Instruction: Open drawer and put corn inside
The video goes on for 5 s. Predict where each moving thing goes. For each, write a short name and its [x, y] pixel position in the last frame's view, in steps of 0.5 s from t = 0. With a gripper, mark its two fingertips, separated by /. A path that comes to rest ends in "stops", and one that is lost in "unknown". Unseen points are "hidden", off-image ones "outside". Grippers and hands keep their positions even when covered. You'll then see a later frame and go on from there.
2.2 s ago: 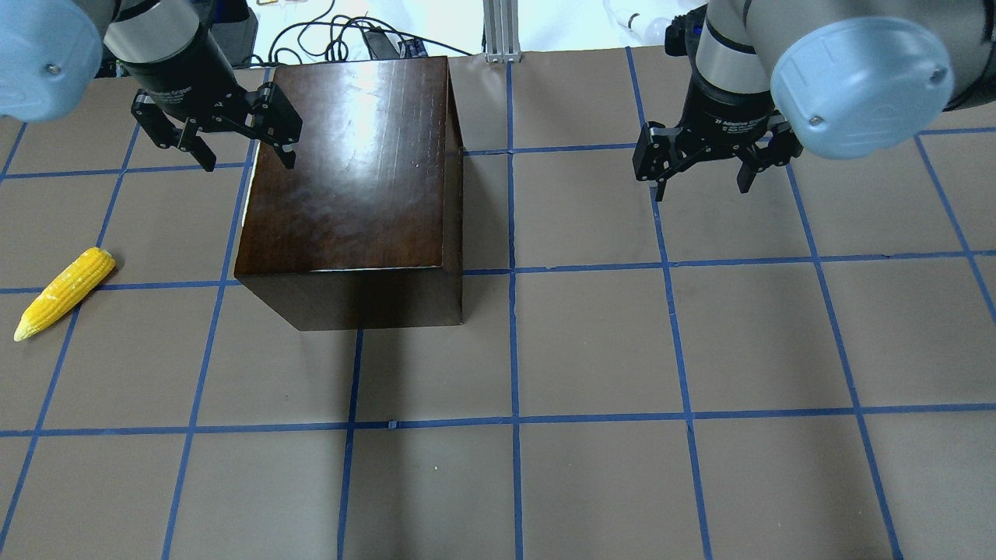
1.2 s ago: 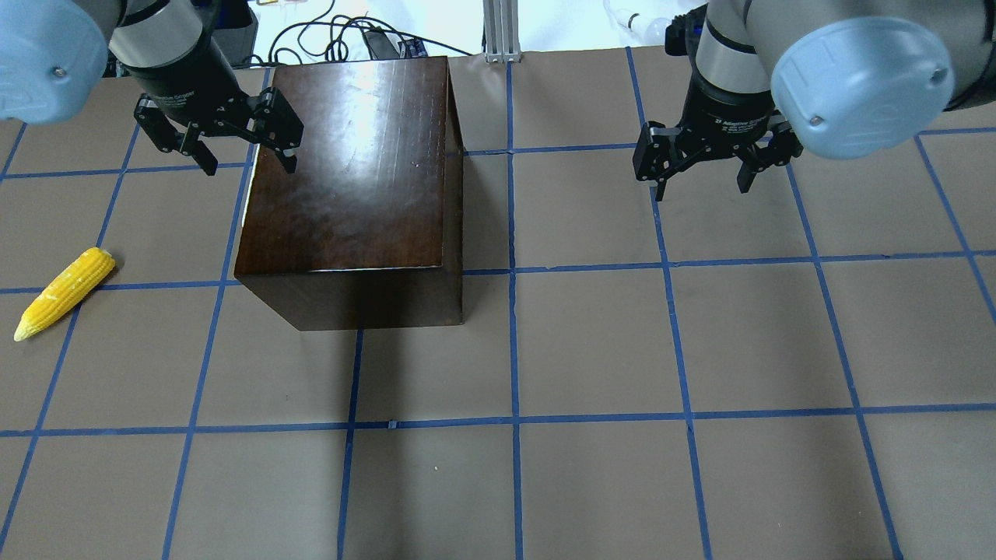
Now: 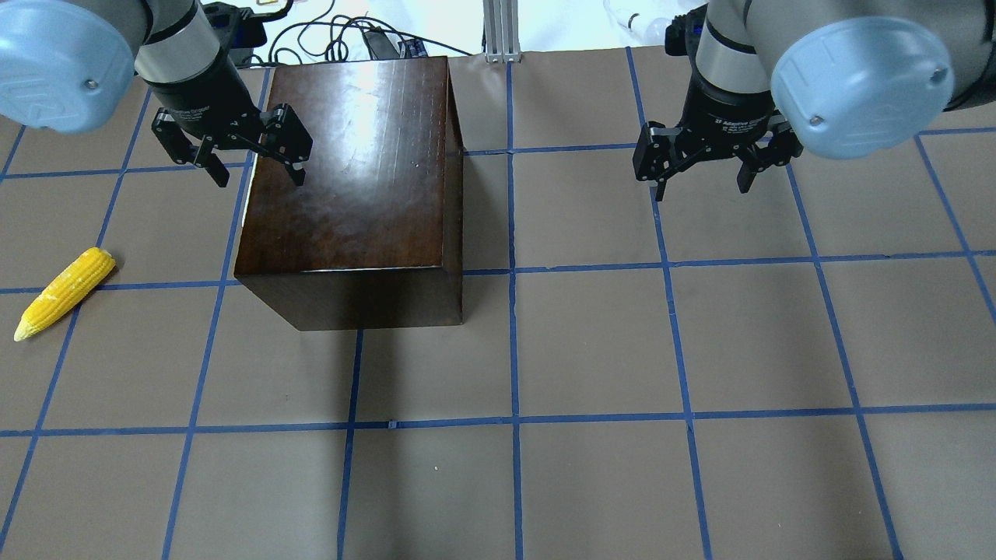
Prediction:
robot's left gripper: [229, 182]/[299, 180] [226, 176]/[297, 174] [223, 174]/[294, 172] [215, 170]/[288, 168] [215, 170]/[287, 169] [219, 175]/[289, 172] [191, 169]/[262, 163] [148, 166]/[218, 161] [116, 168]/[185, 166] [114, 168]/[180, 165] [123, 169]/[188, 167]

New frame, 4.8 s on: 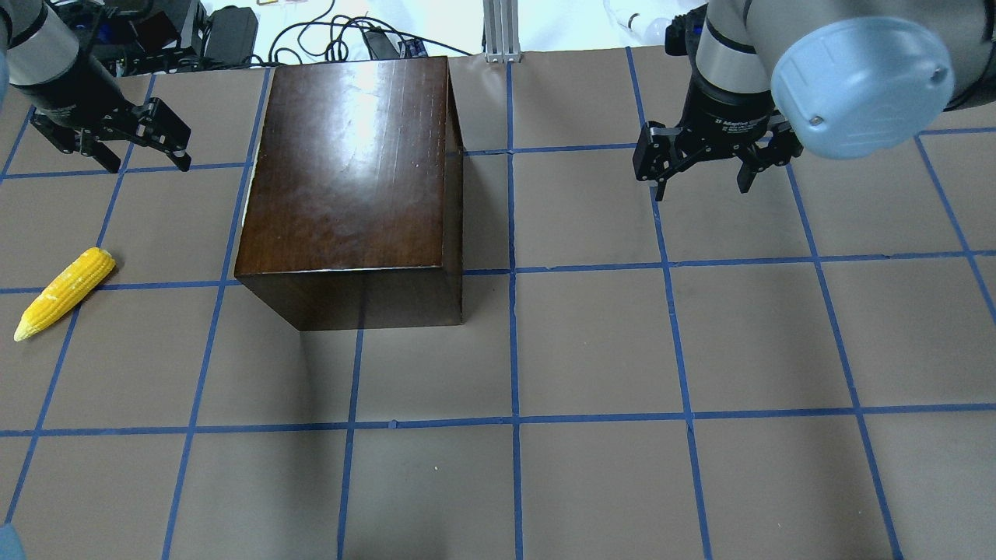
robot's left gripper: [120, 167]/[185, 165] [126, 166]/[190, 165] [129, 162]/[192, 160] [121, 170]/[179, 167] [156, 168]/[205, 161] [194, 171]/[235, 162] [215, 171]/[253, 162] [230, 175]/[268, 165] [231, 181]/[268, 171] [231, 189]/[269, 178] [227, 197]/[265, 186]

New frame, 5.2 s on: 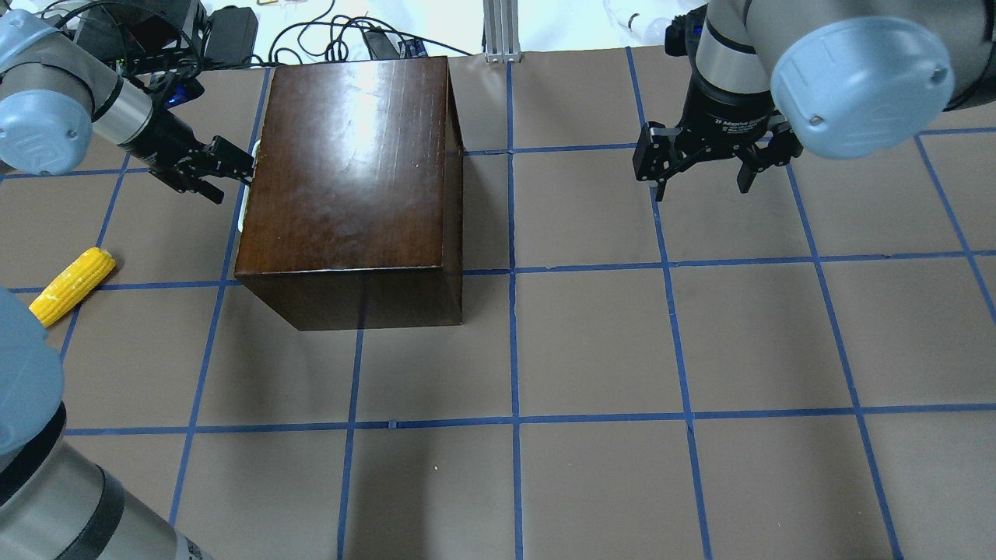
wooden drawer with white handle: [322, 188] [312, 188] [298, 189] [288, 190] [280, 190] [271, 190] [265, 191] [262, 191] [257, 191] [250, 192] [242, 193]
robot's left gripper: [224, 198]/[263, 189] [210, 196]/[251, 189] [197, 195]/[238, 189] [188, 197]/[228, 191] [181, 197]/[220, 192] [171, 198]/[210, 194] [164, 193]/[203, 190] [160, 193]/[199, 190] [157, 194]/[194, 192] [147, 198]/[184, 196] [143, 197]/[180, 195]

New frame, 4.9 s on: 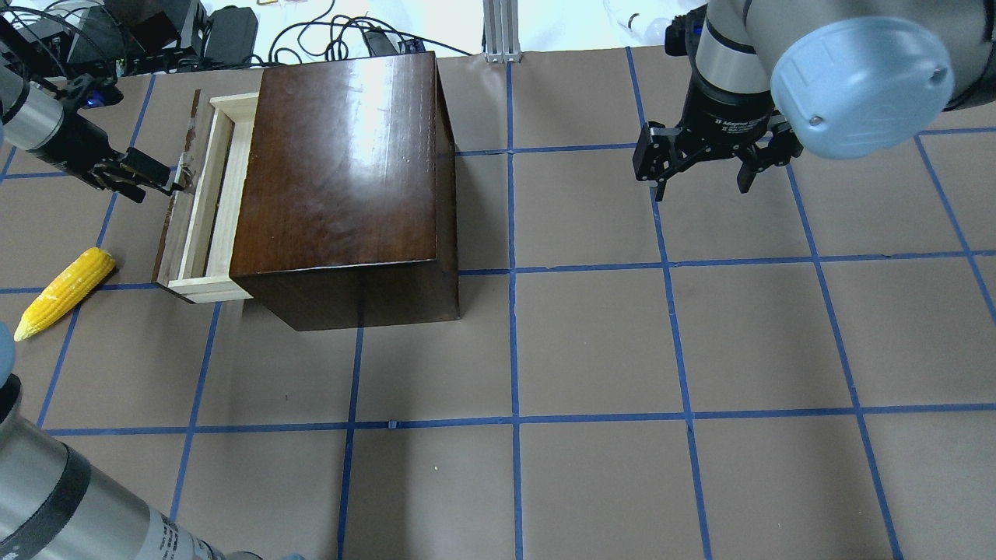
yellow corn cob: [65, 292] [65, 292] [65, 292] [65, 292] [65, 292] [65, 292] [65, 292] [65, 292] [64, 291] [52, 280] [28, 222]
robot's left gripper: [144, 198]/[181, 196] [132, 194]/[170, 193] [124, 189]/[163, 189] [92, 178]/[134, 178] [28, 187]/[73, 195] [12, 223]/[45, 244] [40, 258]/[68, 286] [52, 269]/[78, 299] [61, 275]/[83, 302] [57, 273]/[68, 286] [25, 222]/[40, 235]

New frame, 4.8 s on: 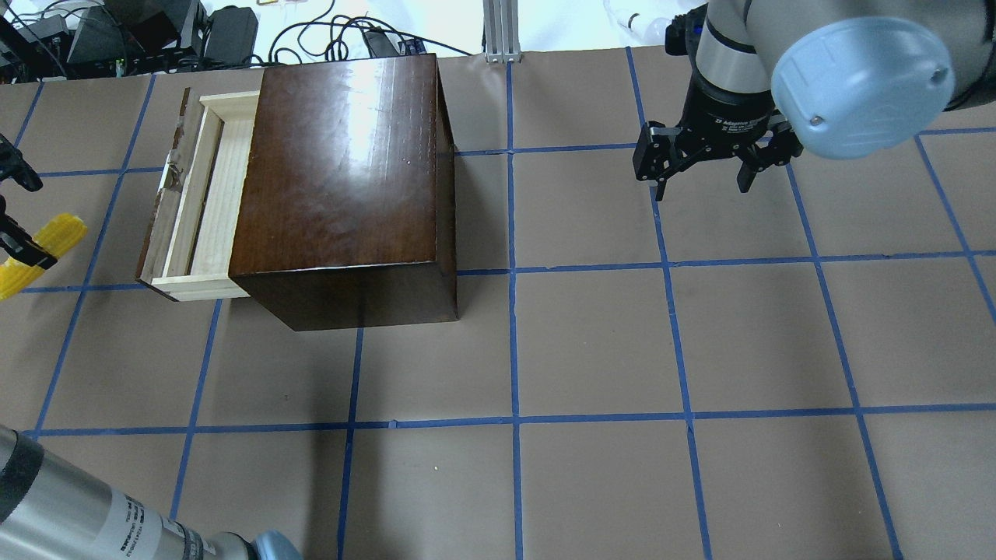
yellow corn cob: [33, 258] [24, 184] [75, 145] [122, 138] [162, 154] [202, 170] [211, 179] [215, 188] stops
robot's left gripper: [38, 251]/[51, 265] [22, 184]/[38, 193] [61, 131]/[77, 134] [144, 133]/[162, 132] [181, 160]/[198, 158] [205, 172]/[220, 170] [205, 175]/[228, 172] [179, 165]/[232, 158] [174, 157]/[229, 151] [173, 144]/[234, 144] [219, 133]/[286, 138]

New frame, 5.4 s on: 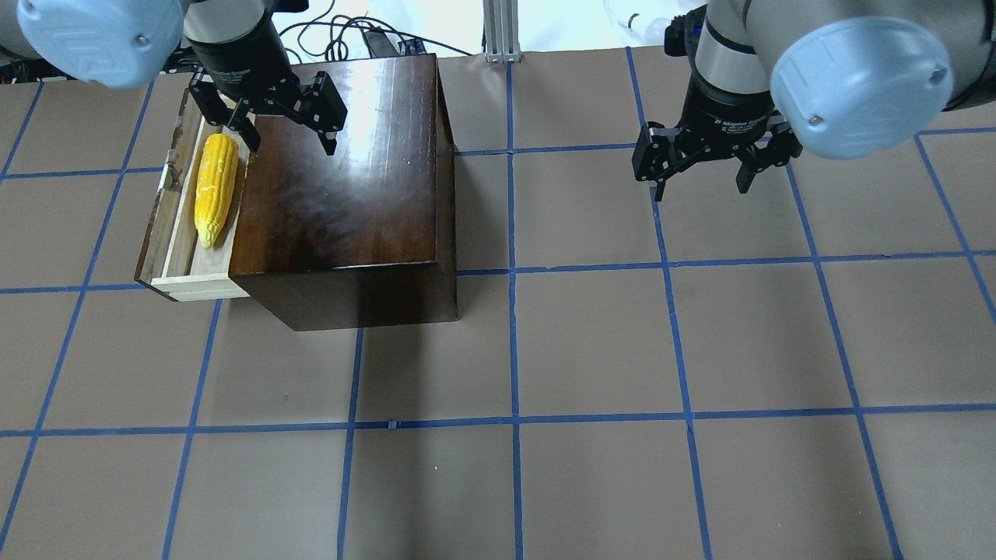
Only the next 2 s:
robot's left gripper: [259, 146]/[329, 149] [247, 151]/[319, 151] [239, 172]/[309, 169] stops

